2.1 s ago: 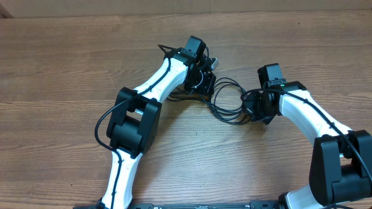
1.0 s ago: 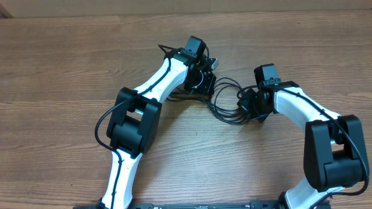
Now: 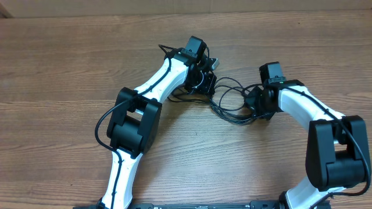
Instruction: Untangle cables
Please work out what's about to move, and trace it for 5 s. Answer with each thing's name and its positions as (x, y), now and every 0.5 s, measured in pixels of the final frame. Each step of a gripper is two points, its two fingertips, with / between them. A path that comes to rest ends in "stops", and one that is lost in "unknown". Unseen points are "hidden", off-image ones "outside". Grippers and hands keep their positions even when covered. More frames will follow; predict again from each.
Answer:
robot's left gripper: (213, 92)/(213, 92) (214, 93)/(214, 93) (213, 92)/(213, 92) (212, 92)/(213, 92) (212, 92)/(212, 92) (212, 92)/(212, 92) (212, 91)/(213, 91) (206, 88)/(206, 88) (203, 88)/(205, 88) (202, 72)/(216, 70) (200, 89)/(204, 89)
robot's right gripper: (248, 106)/(254, 111) (250, 105)/(261, 113) (245, 105)/(255, 112) (238, 103)/(247, 107) (231, 100)/(239, 104) (239, 118)/(239, 118) (242, 133)/(242, 133) (241, 144)/(241, 144) (242, 120)/(243, 121) (244, 115)/(246, 116) (240, 101)/(240, 102)

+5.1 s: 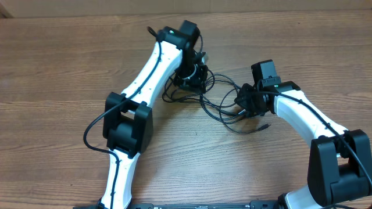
black cable with silver plug: (205, 99) (207, 101) (207, 101) (208, 103) (210, 106) (208, 108) stops
thin black USB cable: (220, 102) (221, 103) (221, 103) (222, 105) (224, 108) (220, 113) (214, 118) stops
thin black USB cable: (216, 99) (219, 100) (219, 100) (219, 102) (221, 105) (219, 109) (216, 114) stops
robot's left gripper: (201, 93)/(206, 93) (202, 101)/(211, 102) (200, 103)/(210, 103) (200, 102)/(210, 102) (200, 102)/(211, 102) (199, 102)/(212, 102) (199, 103)/(210, 102) (198, 94)/(219, 93) (186, 111)/(213, 105) (188, 109)/(213, 101) (186, 118)/(208, 107)
robot's right gripper: (240, 103)/(240, 103) (240, 110)/(240, 111) (238, 104)/(239, 105) (241, 119)/(242, 119) (240, 127)/(242, 128) (236, 136)/(237, 137) (223, 142)/(223, 143) stops

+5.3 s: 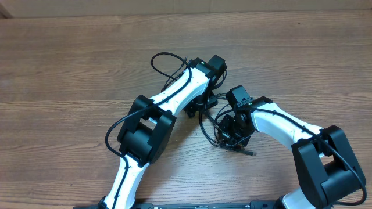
black cable with silver plug: (207, 110) (208, 108) (209, 106) (203, 98) (181, 93) (182, 94) (182, 94) (182, 96) stops
thin black USB cable: (212, 117) (213, 117) (215, 116) (206, 103) (187, 100) (188, 100) (188, 100) (187, 100) stops
thin black USB cable: (213, 114) (215, 113) (216, 113) (209, 105) (188, 99) (189, 101) (190, 101) (189, 101) stops
robot's left gripper: (192, 115)/(205, 108) (199, 111)/(199, 111) (204, 100)/(204, 100) (189, 72)/(190, 72) (170, 78)/(170, 78) (177, 80)/(177, 80) (179, 79)/(179, 79) (167, 82)/(169, 81) (157, 84)/(166, 83) (156, 87)/(163, 86) (144, 99)/(151, 98)
robot's right gripper: (221, 141)/(223, 142) (222, 141)/(222, 141) (221, 141)/(221, 141) (211, 144)/(213, 145) (196, 106)/(206, 106) (197, 105)/(206, 103) (202, 103)/(214, 105) (191, 106)/(201, 111) (189, 103)/(202, 109) (191, 100)/(204, 106) (185, 100)/(199, 103)

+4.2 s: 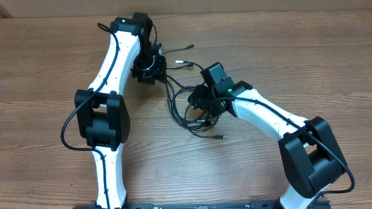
thin black USB cable: (188, 102) (187, 102) (187, 102) (187, 102) (188, 102) (188, 102) (188, 102) (188, 103) (189, 104) (191, 106) (193, 108)
robot's left gripper: (155, 83)/(166, 82) (146, 96)/(150, 95) (145, 103)/(156, 100) (153, 90)/(167, 87) (162, 89)/(184, 86) (164, 96)/(177, 95) (158, 92)/(165, 91) (160, 100)/(160, 100) (171, 103)/(171, 103) (176, 105)/(177, 105) (171, 105)/(171, 105)
robot's right gripper: (190, 100)/(203, 107) (188, 98)/(201, 103) (186, 100)/(200, 103) (183, 98)/(206, 103) (189, 99)/(213, 104) (189, 99)/(213, 104) (189, 100)/(213, 104) (182, 94)/(196, 96) (176, 96)/(180, 96) (178, 104)/(184, 104) (177, 105)/(183, 105)

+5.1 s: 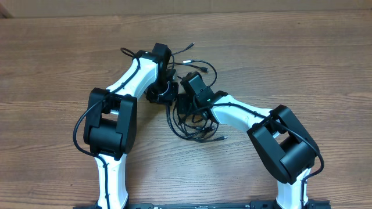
black cable with silver plug: (185, 102) (184, 102) (184, 102) (184, 102) (184, 102) (184, 102) (181, 102) (177, 101) (176, 101) (171, 96) (155, 80)
thin black USB cable: (188, 105) (188, 105) (189, 105) (189, 105) (189, 105) (189, 105) (188, 105) (185, 104) (184, 104) (182, 103) (176, 99)
thin black USB cable: (193, 108) (192, 108) (193, 108) (193, 108) (193, 108) (193, 108) (192, 107) (189, 106) (188, 106) (185, 104) (178, 100)
robot's left gripper: (170, 105)/(170, 105) (166, 105)/(166, 105) (165, 105)/(167, 105) (165, 105)/(166, 105) (165, 103)/(167, 103) (165, 103)/(167, 102) (156, 102)/(171, 102) (152, 101)/(163, 98) (163, 97)/(163, 97) (157, 79)/(157, 79) (140, 39)/(141, 39)
robot's right gripper: (178, 105)/(183, 105) (180, 106)/(182, 106) (183, 107)/(183, 107) (179, 101)/(185, 100) (188, 99)/(201, 98) (195, 106)/(205, 106) (199, 110)/(199, 110) (196, 112)/(196, 112) (192, 111)/(192, 111) (181, 111)/(201, 111) (180, 110)/(202, 111)

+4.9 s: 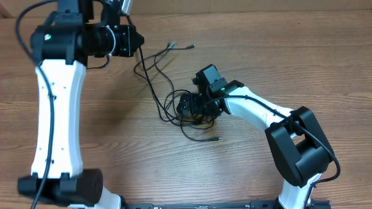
black cable with silver plug: (158, 81) (145, 76) (120, 77) (103, 83) (104, 85) (103, 88) (101, 90) (101, 90) (106, 92) (110, 94) (110, 95)
robot's left gripper: (141, 40)/(141, 40) (124, 34)/(125, 34) (65, 25)/(65, 25) (38, 26)/(38, 26) (39, 29)/(39, 29) (42, 30)/(42, 29) (39, 33)/(39, 33) (39, 35)/(39, 35) (51, 34)/(51, 34) (62, 33)/(62, 33) (62, 35)/(62, 35)
robot's right gripper: (179, 110)/(202, 111) (184, 109)/(207, 109) (212, 99)/(235, 107) (231, 99)/(254, 108) (199, 104)/(219, 112) (186, 116)/(206, 118) (211, 121)/(211, 121) (206, 118)/(217, 122) (193, 127)/(212, 132) (192, 137)/(213, 135) (209, 129)/(214, 127)

